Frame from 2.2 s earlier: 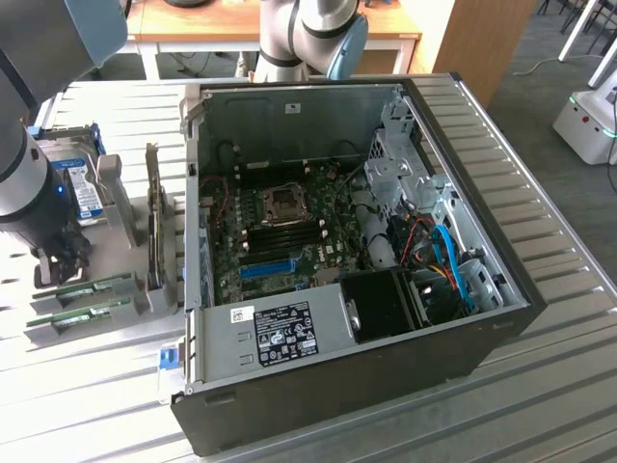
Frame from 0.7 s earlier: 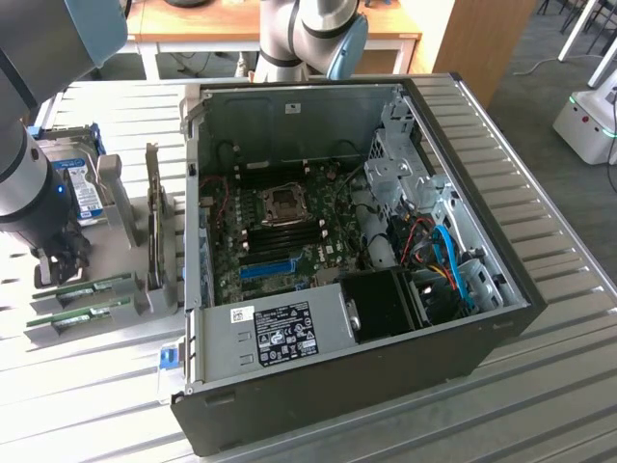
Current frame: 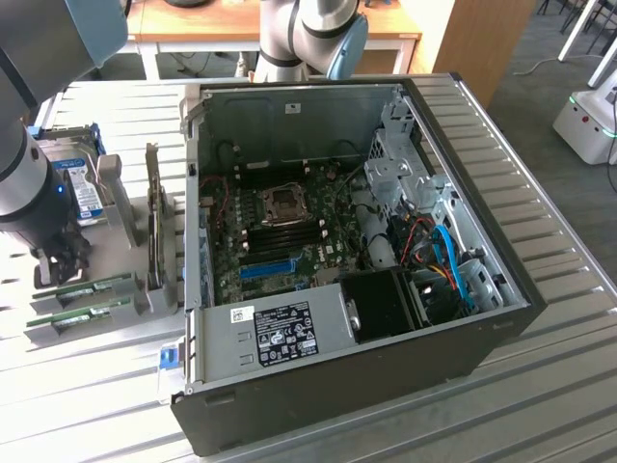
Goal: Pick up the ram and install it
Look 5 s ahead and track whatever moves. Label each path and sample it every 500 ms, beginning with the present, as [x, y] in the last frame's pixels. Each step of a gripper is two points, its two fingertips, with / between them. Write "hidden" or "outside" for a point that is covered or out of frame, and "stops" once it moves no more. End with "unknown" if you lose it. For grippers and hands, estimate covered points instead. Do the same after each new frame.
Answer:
black robot gripper: [80, 275]/[83, 263] [79, 276]/[82, 264] [77, 274]/[80, 262] [75, 272]/[79, 259] [75, 279]/[79, 266] [75, 286]/[78, 272] [75, 289]/[78, 274] [74, 290]/[77, 275] stops

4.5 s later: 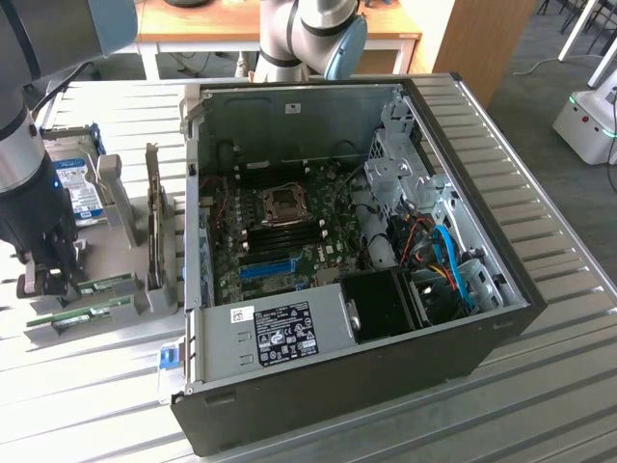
black robot gripper: [76, 294]/[78, 278] [76, 294]/[78, 278] [77, 296]/[78, 279] [78, 299]/[79, 282] [78, 303]/[79, 285] [79, 306]/[80, 287] [80, 308]/[80, 290] [81, 310]/[81, 291] [81, 310]/[81, 292] [82, 313]/[82, 294] [84, 315]/[84, 296]

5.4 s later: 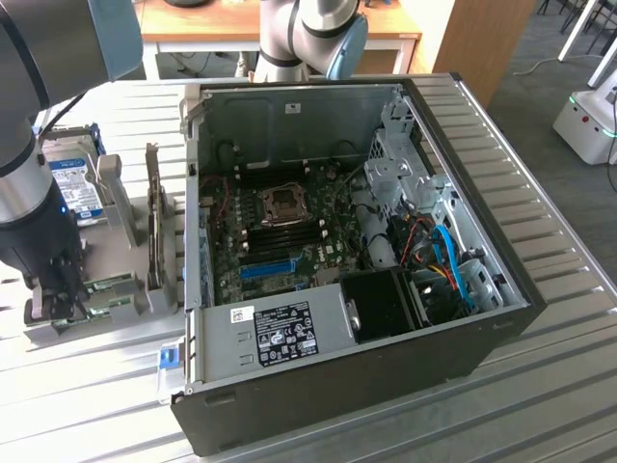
black robot gripper: [86, 316]/[86, 297] [87, 316]/[87, 296] [91, 314]/[91, 296] [96, 313]/[96, 295] [96, 313]/[96, 295] [97, 315]/[97, 298] stops

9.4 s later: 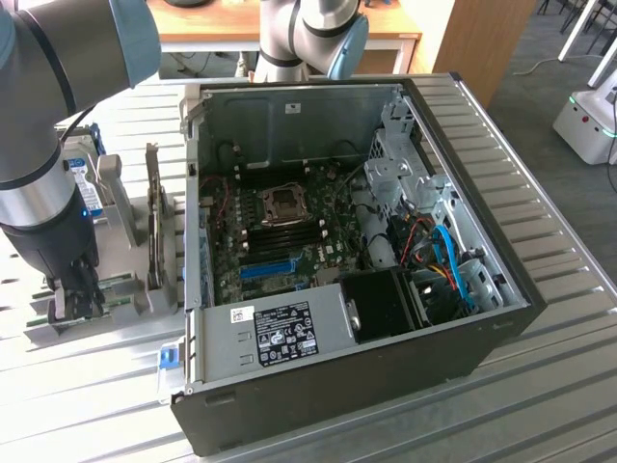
green RAM stick: [79, 313] [79, 314] [80, 314] [80, 314] [80, 314] [79, 313] [79, 312] [76, 309] [74, 305] [71, 301] [69, 297]
black robot gripper: [95, 314]/[96, 306] [95, 314]/[96, 307] [95, 314]/[95, 307] [94, 313]/[94, 307] [94, 313]/[94, 307] [93, 312]/[93, 306] [92, 311]/[92, 305] [89, 307]/[89, 301] [87, 303]/[87, 297] [85, 299]/[85, 293] [83, 295]/[83, 289]

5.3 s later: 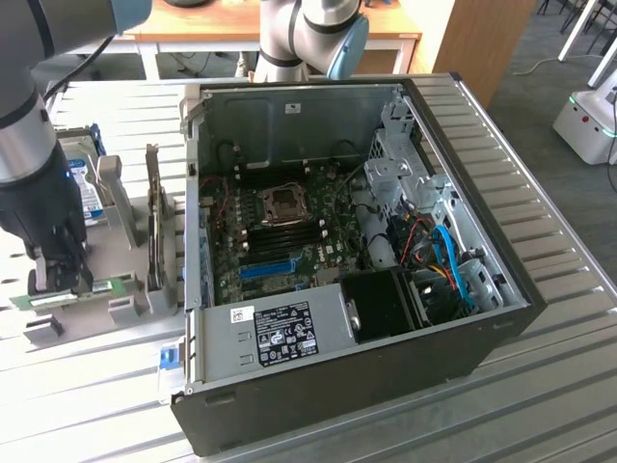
green RAM stick: [67, 294] [65, 289] [63, 284] [60, 279] [57, 273] [54, 268] [52, 265] [49, 260] [46, 255] [43, 250] [36, 239]
black robot gripper: [82, 292]/[82, 287] [79, 287]/[79, 281] [77, 282]/[77, 276] [74, 276]/[74, 271] [72, 270]/[72, 264] [69, 265]/[69, 259] [67, 261]/[67, 255] [65, 256]/[65, 251] [62, 251]/[62, 245] [58, 246]/[58, 240] [52, 236]/[52, 230]

